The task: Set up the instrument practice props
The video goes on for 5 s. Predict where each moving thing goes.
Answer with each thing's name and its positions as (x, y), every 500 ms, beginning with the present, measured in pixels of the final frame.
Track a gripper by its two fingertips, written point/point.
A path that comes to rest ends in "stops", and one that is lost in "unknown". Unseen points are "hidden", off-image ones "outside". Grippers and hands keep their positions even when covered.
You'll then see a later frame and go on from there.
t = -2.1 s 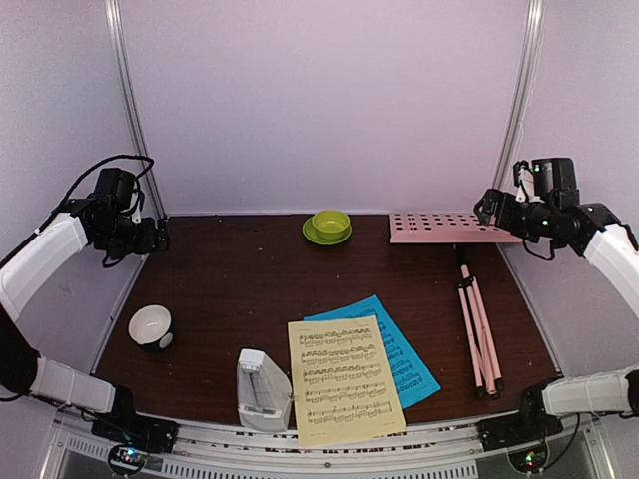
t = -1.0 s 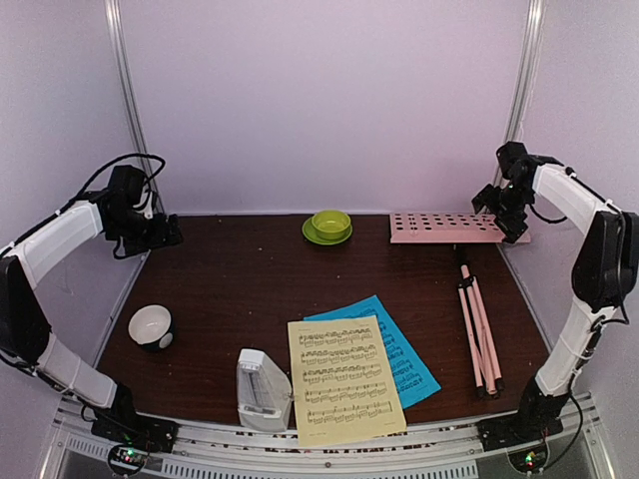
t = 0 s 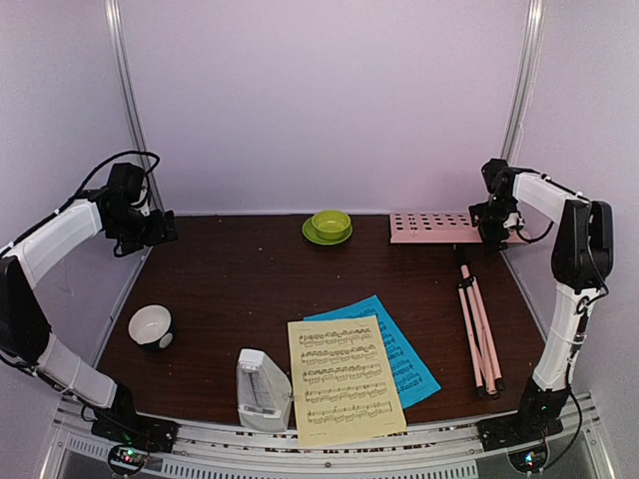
pink music stand: (465, 272) (465, 272) (465, 272) (465, 272) (465, 272) (465, 272) (465, 272) (465, 270) (465, 264) (462, 223) (453, 176)
left gripper: (177, 235)/(173, 232) (176, 236)/(172, 233) (174, 233)/(170, 230) (176, 224)/(172, 221) (180, 212)/(176, 210) (180, 210)/(176, 208) (181, 210)/(177, 208) (182, 209)/(178, 207) (185, 206)/(181, 204) (204, 176)/(201, 175) (232, 136)/(229, 135)
right gripper: (472, 219)/(490, 250) (473, 220)/(486, 249) (474, 223)/(483, 247) (480, 212)/(485, 233) (486, 189)/(488, 213) (478, 210)/(485, 243) (476, 221)/(484, 246) (478, 224)/(482, 245) (481, 225)/(483, 245) (483, 191)/(484, 210) (479, 151)/(480, 169)

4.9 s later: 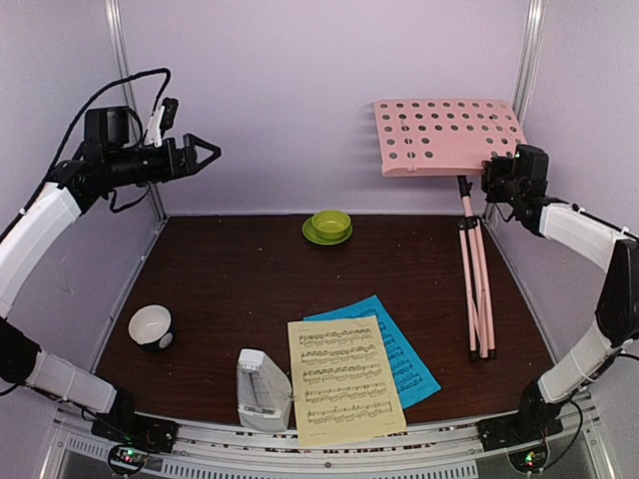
pink music stand: (459, 190) (434, 150) (406, 129) (394, 114) (387, 108) (382, 117) (378, 120) (371, 120) (361, 122) (364, 128) (368, 130)
left gripper: (221, 152)/(218, 151) (263, 110)/(258, 110) (299, 99)/(293, 100) (324, 95)/(317, 97) (327, 89)/(321, 91) (324, 98)/(321, 100) (314, 103)/(311, 104) (298, 104)/(296, 105) (279, 105)/(277, 106) (273, 108)/(271, 109) (274, 109)/(272, 110)
right gripper: (484, 163)/(484, 180) (463, 129)/(465, 148) (441, 113)/(443, 134) (434, 100)/(435, 123) (429, 98)/(428, 122) (430, 102)/(421, 135) (448, 146)/(438, 178) (496, 140)/(491, 152) (501, 120)/(498, 125) (481, 102)/(481, 106) (466, 95)/(468, 99)

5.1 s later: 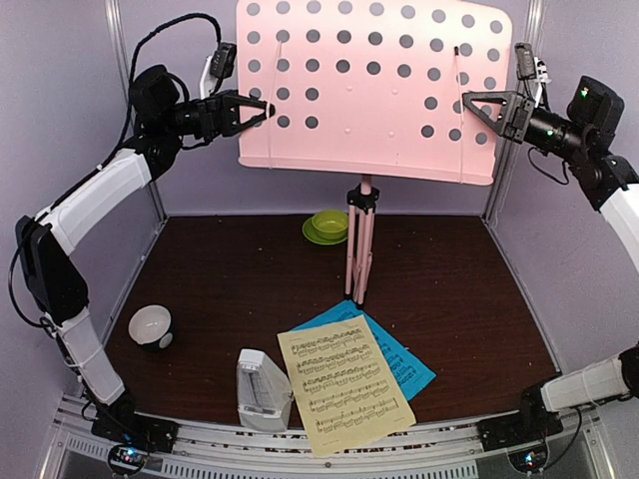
pink music stand: (369, 131) (374, 131) (389, 130) (405, 125) (398, 126) (392, 123) (397, 120) (393, 118) (384, 112) (369, 101) (353, 112)
left gripper: (275, 109)/(273, 110) (271, 99)/(267, 98) (268, 107)/(261, 101) (287, 186)/(280, 184) (348, 222)/(341, 216) (367, 218)/(360, 212) (370, 217)/(364, 212) (366, 214)/(362, 211) (357, 208)/(353, 205) (343, 197)/(339, 194) (331, 207)/(327, 204)
right gripper: (462, 95)/(465, 98) (463, 99)/(466, 102) (468, 101)/(470, 104) (473, 98)/(476, 101) (466, 95)/(469, 98) (459, 92)/(462, 95) (458, 89)/(460, 92) (453, 84)/(456, 87) (448, 75)/(451, 78) (441, 59)/(444, 62) (417, 69)/(420, 72)

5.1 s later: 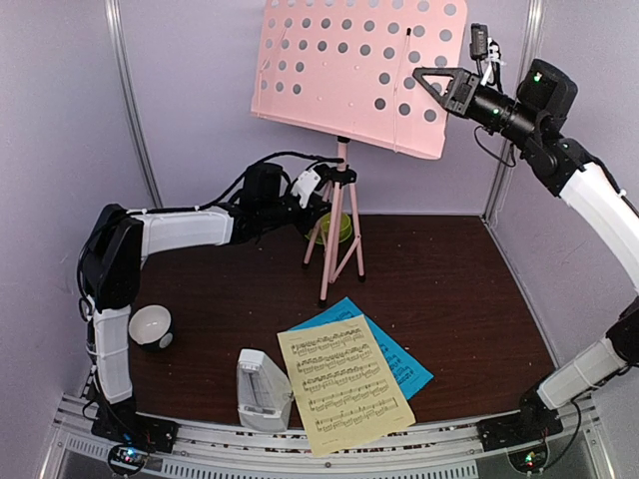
pink music stand: (350, 114) (350, 117) (346, 115) (339, 111) (336, 110) (335, 110) (335, 109) (334, 108) (344, 112) (362, 120) (372, 123)
left gripper: (329, 209)/(326, 206) (329, 209)/(326, 206) (327, 209)/(323, 206) (325, 209)/(321, 206) (323, 209)/(319, 206) (323, 210)/(318, 207) (323, 210)/(318, 207) (324, 212)/(320, 209) (332, 220)/(328, 217) (342, 230)/(338, 227) (346, 231)/(341, 227)
right gripper: (413, 71)/(416, 74) (431, 62)/(438, 66) (454, 117)/(461, 117) (435, 197)/(442, 194) (367, 229)/(374, 223) (324, 235)/(333, 227) (318, 241)/(326, 235) (325, 244)/(331, 240) (347, 251)/(352, 247) (370, 260)/(374, 256) (376, 261)/(380, 257)

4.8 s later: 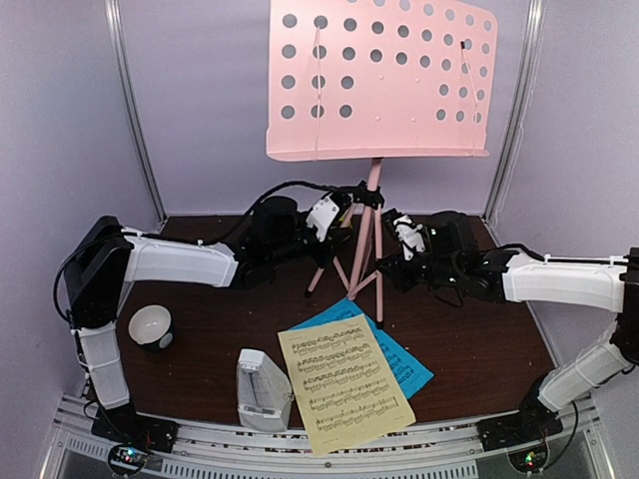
pink music stand: (374, 125) (366, 119) (361, 116) (360, 115) (361, 114) (360, 114) (360, 114) (360, 114) (360, 113) stops
yellow sheet music: (344, 384) (351, 368) (356, 363) stops
blue sheet music: (359, 356) (364, 343) (367, 339) stops
left gripper: (346, 234)/(342, 230) (343, 225)/(339, 222) (343, 223)/(339, 220) (344, 223)/(339, 219) (345, 223)/(339, 218) (345, 227)/(336, 220) (335, 253)/(324, 244) (325, 261)/(316, 253) (326, 262)/(320, 256) stops
right gripper: (376, 264)/(380, 260) (376, 254)/(380, 250) (378, 248)/(382, 244) (379, 246)/(383, 241) (379, 246)/(385, 239) (388, 256)/(394, 249) (381, 273)/(387, 266) (380, 267)/(385, 261) (380, 266)/(385, 261) (379, 265)/(384, 260) (384, 272)/(389, 268)

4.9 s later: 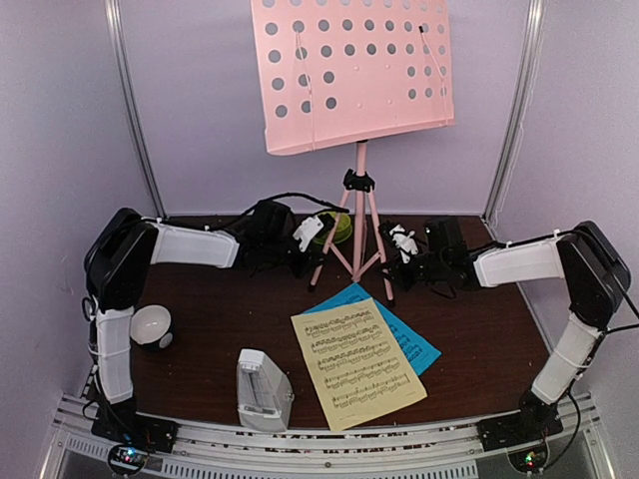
pink music stand: (355, 110) (356, 115) (362, 111) (357, 111) (350, 116) (351, 120) (352, 123) (354, 125) (365, 124) (381, 117) (378, 114)
yellow sheet music: (356, 363) (356, 363) (356, 363) (356, 363) (355, 364) (347, 371) (341, 375) stops
blue sheet music: (367, 339) (367, 339) (367, 339) (367, 339) (366, 341) (358, 350) (352, 356) stops
left gripper: (323, 261)/(319, 258) (317, 266)/(313, 263) (313, 268)/(309, 265) (311, 269)/(307, 266) (309, 270)/(305, 267) (303, 276)/(299, 273) (296, 282)/(292, 278) (288, 288)/(284, 284) (295, 283)/(291, 279) (313, 268)/(309, 264) (311, 263)/(307, 259)
right gripper: (382, 269)/(387, 265) (387, 278)/(392, 274) (394, 282)/(399, 278) (390, 280)/(395, 276) (384, 280)/(389, 276) (381, 291)/(386, 287) (382, 301)/(387, 297) (390, 310)/(395, 306) (399, 312)/(404, 308) (405, 304)/(410, 300) (396, 302)/(402, 298)

